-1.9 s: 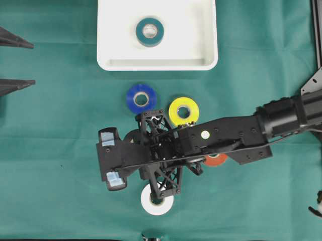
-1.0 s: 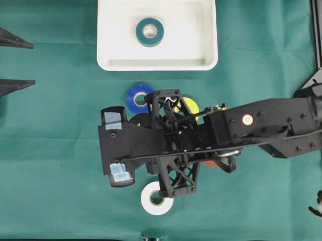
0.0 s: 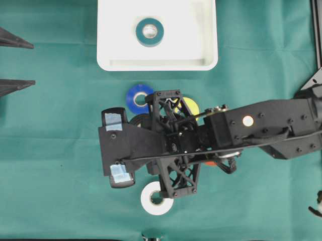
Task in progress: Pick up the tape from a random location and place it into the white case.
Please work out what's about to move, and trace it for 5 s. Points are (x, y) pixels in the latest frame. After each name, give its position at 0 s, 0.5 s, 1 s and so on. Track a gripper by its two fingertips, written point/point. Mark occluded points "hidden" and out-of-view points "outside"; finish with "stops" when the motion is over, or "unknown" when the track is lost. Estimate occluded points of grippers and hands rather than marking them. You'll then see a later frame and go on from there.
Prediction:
black tape roll: (145, 133) (142, 93) (144, 30) hidden hidden hidden (188, 19) (187, 27) (186, 34) stops
robot's right gripper: (146, 155)/(146, 141) (144, 144)/(144, 130) (147, 62)/(150, 49) (156, 12)/outside (168, 14)/(174, 3) (185, 16)/(191, 5) (179, 26)/(184, 16) (173, 39)/(178, 30) (176, 43)/(181, 35) (172, 50)/(185, 26) (174, 49)/(188, 23)

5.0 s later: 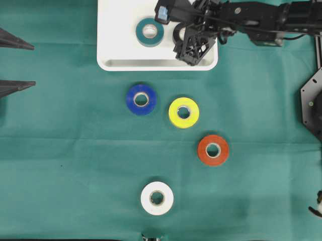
robot's left gripper: (35, 46)/(35, 88) (35, 45)/(35, 87) (35, 45)/(35, 87) (35, 45)/(35, 87) (35, 45)/(35, 87) (35, 45)/(35, 87) (35, 45)/(35, 87) (35, 45)/(36, 87) (35, 45)/(36, 87) (37, 54)/(34, 96) (39, 69)/(31, 112)
robot's right gripper: (174, 48)/(188, 22) (184, 29)/outside (188, 20)/outside (178, 52)/(192, 18) (171, 99)/(178, 62) (190, 96)/(197, 57) (248, 91)/(251, 50) (272, 96)/(273, 58) stops

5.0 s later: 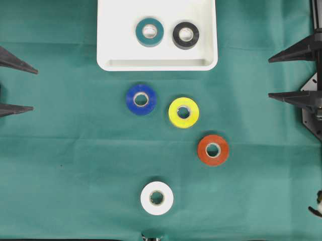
robot's left gripper: (39, 69)/(32, 112) (58, 67)/(52, 110) (99, 68)/(94, 111) (150, 70)/(145, 114) (156, 69)/(152, 112) (152, 75)/(147, 116) (144, 79)/(139, 118) (144, 79)/(139, 118) (145, 79)/(140, 118) (141, 88)/(137, 124) (140, 98)/(136, 131)

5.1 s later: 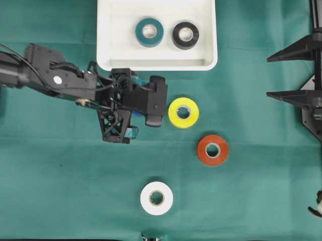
blue tape roll: (141, 99) (141, 99) (140, 99) (137, 99) (137, 99) (137, 99) (137, 100) (137, 100) (137, 97) (135, 90) (127, 82)
robot's left gripper: (140, 99)/(136, 132) (143, 104)/(138, 136) (141, 100)/(137, 131) (137, 94)/(134, 125) (138, 98)/(136, 120) (137, 108)/(136, 115) (137, 108)/(137, 115) (137, 108)/(136, 116) (138, 104)/(137, 112) (138, 96)/(137, 105) (133, 85)/(132, 95)

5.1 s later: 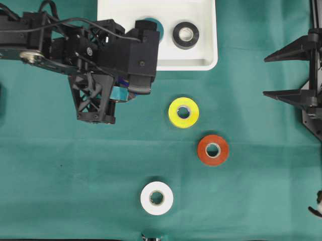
blue tape roll: (125, 80) (123, 78) (123, 78) (125, 69) (126, 30) (120, 6) (122, 11) (123, 17) (125, 24) (126, 37) (124, 41)
robot's left gripper: (132, 84)/(131, 94) (129, 82)/(128, 92) (129, 82)/(128, 92) (131, 78)/(130, 88) (126, 34)/(127, 43) (121, 12)/(123, 22) (121, 13)/(123, 22) (123, 15)/(125, 24) (128, 33)/(130, 42) (129, 44)/(131, 51) (126, 47)/(128, 54)

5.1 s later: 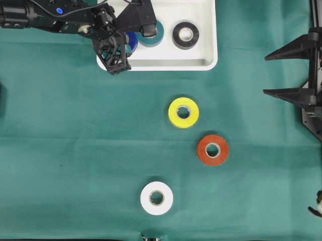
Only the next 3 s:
robot's left gripper: (126, 47)/(128, 54) (126, 46)/(129, 55) (125, 34)/(132, 64) (122, 20)/(130, 53) outside/(125, 35) outside/(125, 38) (132, 51)/(131, 92)

